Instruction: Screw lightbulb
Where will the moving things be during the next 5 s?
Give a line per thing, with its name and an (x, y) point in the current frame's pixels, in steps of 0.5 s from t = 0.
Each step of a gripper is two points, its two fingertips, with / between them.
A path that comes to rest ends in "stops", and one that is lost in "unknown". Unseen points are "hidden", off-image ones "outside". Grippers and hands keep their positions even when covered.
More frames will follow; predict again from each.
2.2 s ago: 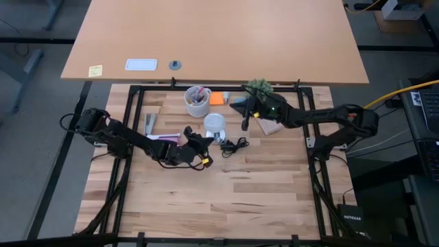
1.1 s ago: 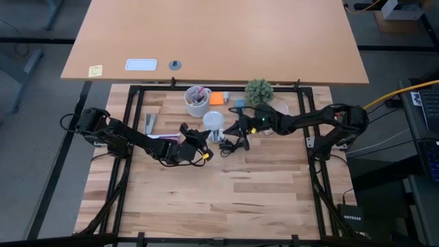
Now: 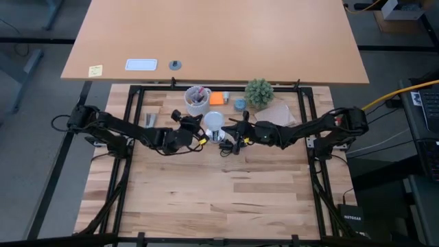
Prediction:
bundled black power cord: (232, 146) (233, 144) (241, 132) (241, 132) (241, 132) (241, 132) (241, 132) (240, 130) (237, 121) (231, 117) (231, 117)
robot's left gripper: (202, 115)/(202, 115) (205, 116)/(205, 116) (208, 124)/(208, 124) (211, 124)/(211, 124) (204, 115)/(204, 115) (190, 108)/(190, 108) (196, 109)/(196, 109) (203, 114)/(204, 114) (205, 120)/(205, 120) (210, 129)/(210, 129) (204, 112)/(204, 112)
robot's right gripper: (222, 128)/(222, 128) (223, 124)/(223, 124) (224, 121)/(224, 121) (224, 121)/(224, 121) (226, 118)/(226, 118) (224, 125)/(224, 125) (224, 126)/(224, 126) (223, 127)/(223, 127) (225, 119)/(225, 119) (225, 120)/(225, 120) (225, 126)/(225, 126)

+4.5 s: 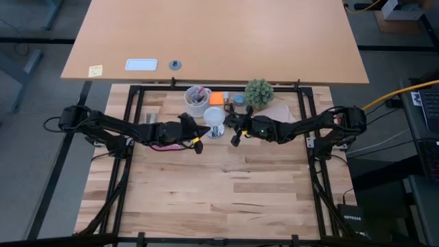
robot's left gripper: (210, 128)/(210, 128) (205, 113)/(205, 113) (206, 109)/(206, 109) (207, 113)/(207, 113) (211, 126)/(211, 126) (212, 129)/(212, 130) (206, 117)/(206, 117) (203, 116)/(203, 116) (201, 116)/(201, 116) (200, 114)/(200, 114) (201, 112)/(201, 112)
robot's right gripper: (225, 120)/(225, 120) (226, 125)/(226, 125) (223, 128)/(223, 128) (224, 118)/(224, 118) (227, 113)/(227, 113) (225, 113)/(225, 113) (229, 114)/(229, 114) (228, 130)/(228, 130) stops

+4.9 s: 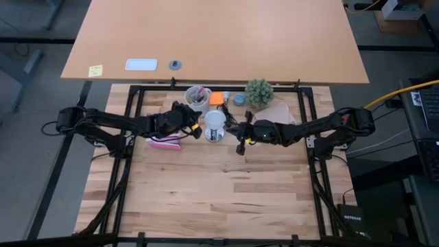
robot's left gripper: (202, 113)/(202, 113) (201, 112)/(201, 112) (202, 114)/(202, 114) (204, 116)/(204, 116) (205, 122)/(205, 123) (209, 127)/(209, 127) (208, 109)/(208, 109) (209, 111)/(209, 111) (209, 115)/(209, 115) (212, 125)/(212, 125) (212, 117)/(212, 117)
robot's right gripper: (226, 130)/(226, 130) (227, 129)/(227, 129) (226, 126)/(226, 126) (226, 121)/(226, 121) (226, 117)/(226, 117) (227, 112)/(227, 112) (229, 125)/(229, 125) (225, 129)/(225, 129) (226, 123)/(226, 123) (227, 115)/(227, 115) (229, 110)/(229, 110)

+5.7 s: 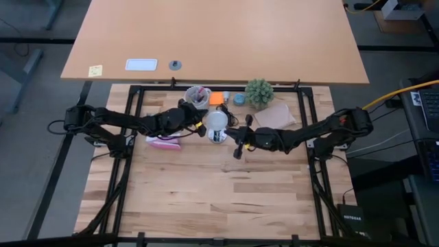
robot's left gripper: (208, 111)/(208, 111) (208, 117)/(208, 117) (211, 128)/(211, 128) (212, 130)/(212, 130) (207, 119)/(207, 119) (206, 109)/(206, 109) (205, 113)/(205, 113) (207, 121)/(207, 121) (210, 125)/(210, 125) (209, 113)/(209, 113) (207, 110)/(208, 110)
robot's right gripper: (225, 132)/(225, 132) (225, 125)/(225, 125) (229, 117)/(229, 117) (228, 117)/(228, 117) (228, 123)/(228, 123) (225, 128)/(225, 128) (225, 123)/(225, 123) (228, 118)/(228, 118) (227, 113)/(227, 113) (226, 123)/(226, 123) (224, 130)/(224, 130)

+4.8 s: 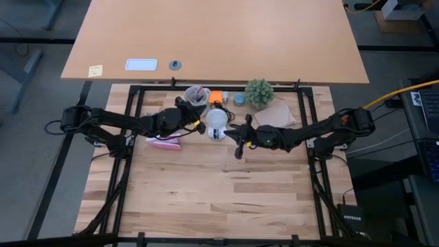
robot's left gripper: (206, 107)/(206, 107) (209, 113)/(209, 113) (211, 123)/(211, 123) (211, 123)/(211, 123) (212, 117)/(212, 117) (212, 114)/(212, 114) (210, 109)/(210, 109) (207, 103)/(207, 103) (206, 101)/(206, 101) (201, 109)/(201, 109) (201, 109)/(201, 109)
robot's right gripper: (224, 131)/(224, 131) (225, 126)/(225, 126) (227, 117)/(227, 117) (228, 117)/(228, 117) (229, 113)/(229, 113) (228, 114)/(228, 114) (225, 123)/(225, 123) (224, 138)/(224, 138) (226, 141)/(226, 141) stops

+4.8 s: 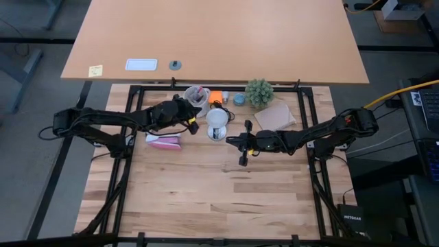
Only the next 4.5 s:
robot's left gripper: (201, 109)/(201, 109) (201, 109)/(201, 109) (201, 110)/(201, 110) (201, 111)/(201, 111) (201, 111)/(201, 111) (203, 113)/(203, 113) (208, 117)/(208, 117) (209, 121)/(209, 121) (209, 123)/(209, 124) (204, 103)/(204, 103)
robot's right gripper: (226, 141)/(226, 141) (226, 141)/(226, 141) (227, 138)/(227, 138) (226, 141)/(226, 141) (226, 141)/(226, 141) (224, 138)/(224, 138) (225, 127)/(225, 127) (227, 119)/(227, 119) (226, 123)/(226, 123) (224, 128)/(224, 128)

